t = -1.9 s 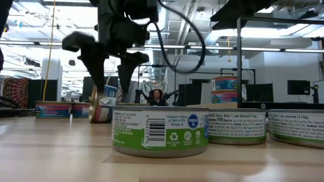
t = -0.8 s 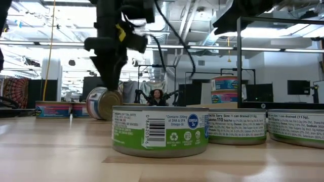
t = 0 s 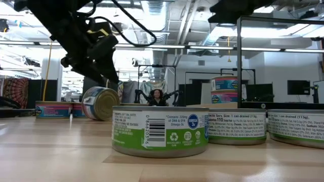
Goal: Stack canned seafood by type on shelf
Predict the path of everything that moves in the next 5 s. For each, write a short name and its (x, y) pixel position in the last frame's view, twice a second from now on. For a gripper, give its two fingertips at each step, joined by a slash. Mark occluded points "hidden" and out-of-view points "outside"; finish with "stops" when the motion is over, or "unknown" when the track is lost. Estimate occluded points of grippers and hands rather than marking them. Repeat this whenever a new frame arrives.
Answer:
blue and pink seafood can: (101, 104) (99, 103) (99, 103) (99, 103) (105, 102) (138, 78) (171, 54) (197, 44) (211, 56) (223, 66) (222, 67)
robot's left gripper: (105, 82)/(119, 81) (96, 75)/(112, 74) (93, 88)/(109, 86) (94, 98)/(105, 101) (104, 94)/(107, 99) (137, 43)/(140, 49) (166, 30)/(169, 33) (200, 46)/(200, 54) (221, 45)/(219, 57) (222, 60)/(219, 71) (220, 60)/(214, 76)
robot's right gripper: (209, 11)/(207, 21) (209, 10)/(207, 20) (209, 10)/(207, 20) (208, 10)/(207, 20) (211, 15)/(209, 25) (213, 20)/(212, 32) outside outside/(246, 9) outside/(245, 4) (237, 7)/(239, 16) (237, 7)/(239, 17)

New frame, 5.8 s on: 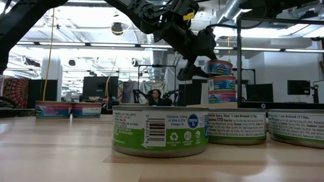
blue and pink seafood can: (219, 68) (218, 68) (215, 67) (213, 67) (213, 67) (211, 68) (213, 69) stops
blue and pink seafood can: (222, 83) (221, 83) (216, 83) stops
blue and pink seafood can: (222, 97) (221, 97) (217, 97) (213, 97) stops
robot's left gripper: (217, 61)/(210, 77) (218, 61)/(209, 77) (218, 62)/(207, 79) (214, 58)/(202, 75) (214, 58)/(202, 75) (212, 59)/(199, 75) (212, 52)/(200, 67) (209, 56)/(198, 70) (204, 42)/(202, 56) (173, 54)/(172, 60) (143, 86)/(137, 89)
robot's right gripper: (237, 8)/(239, 17) (237, 8)/(239, 18) (237, 8)/(239, 18) (236, 9)/(238, 18) (236, 10)/(238, 19) (236, 10)/(238, 20) (236, 11)/(238, 21) (236, 11)/(238, 21) (237, 8)/(237, 19) outside/(237, 7) outside/(238, 2)

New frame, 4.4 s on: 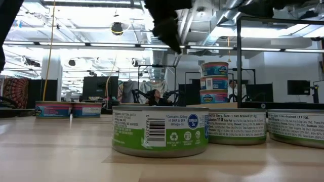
robot's left gripper: (180, 46)/(180, 54) (140, 86)/(131, 92) (141, 99)/(144, 96) (144, 99)/(146, 98) (138, 110)/(141, 109) (134, 111)/(134, 111) (133, 113)/(133, 113) (127, 104)/(127, 104) (129, 62)/(131, 61) (130, 83)/(143, 82) (124, 93)/(135, 96)
robot's right gripper: outside/(236, 10) outside/(238, 5) outside outside outside outside outside outside outside outside outside

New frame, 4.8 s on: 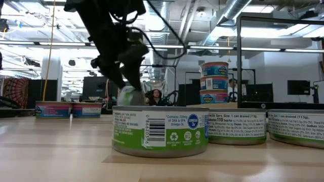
green and white tuna can: (131, 104) (130, 104) (135, 94) (196, 45) (223, 76) (240, 86) (237, 94) stops
robot's left gripper: (125, 90)/(138, 91) (124, 96)/(129, 99) (134, 82)/(134, 86) (192, 40)/(192, 46) (216, 67)/(216, 77) (234, 75)/(232, 89) (213, 74)/(206, 89) (153, 64)/(145, 66) (132, 107)/(131, 104) (128, 117)/(128, 116) (125, 120)/(125, 120)

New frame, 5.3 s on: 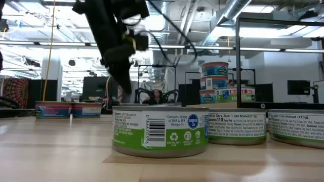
green and white tuna can: (161, 113) hidden hidden hidden hidden hidden (99, 105) (99, 109) (99, 113) (83, 115) (62, 116)
robot's left gripper: (130, 94)/(130, 94) (146, 86)/(144, 90) (155, 89)/(148, 97) (149, 106)/(139, 114) (142, 112)/(133, 119) (117, 115)/(109, 121) (89, 118)/(89, 118) (101, 77)/(100, 77) (105, 99)/(99, 105) (101, 114)/(96, 113) (77, 109)/(63, 99)
robot's right gripper: outside outside outside outside outside outside outside outside outside outside outside/(198, 6)

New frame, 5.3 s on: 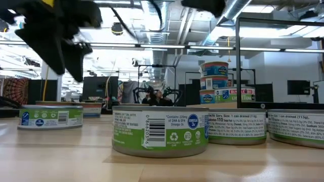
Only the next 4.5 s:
green and white tuna can: (50, 117) (50, 117) (50, 117) (50, 117) (50, 117) (72, 117) (85, 117) (102, 117) (120, 117) (130, 117)
robot's left gripper: (80, 81)/(63, 75) (55, 83)/(40, 75) (47, 82)/(26, 78) (28, 106)/(6, 109) (40, 118)/(20, 128) (64, 113)/(49, 123) (80, 108)/(67, 117) (85, 108)/(72, 117) (93, 99)/(83, 108) (96, 98)/(84, 106)
robot's right gripper: outside/(179, 4) outside/(145, 12) (101, 80)/(118, 87) (85, 105)/(102, 108) (86, 107)/(100, 107) (94, 114)/(106, 112) (96, 118)/(107, 115) (93, 101)/(104, 102) (78, 67)/(92, 74) (115, 90)/(122, 93)

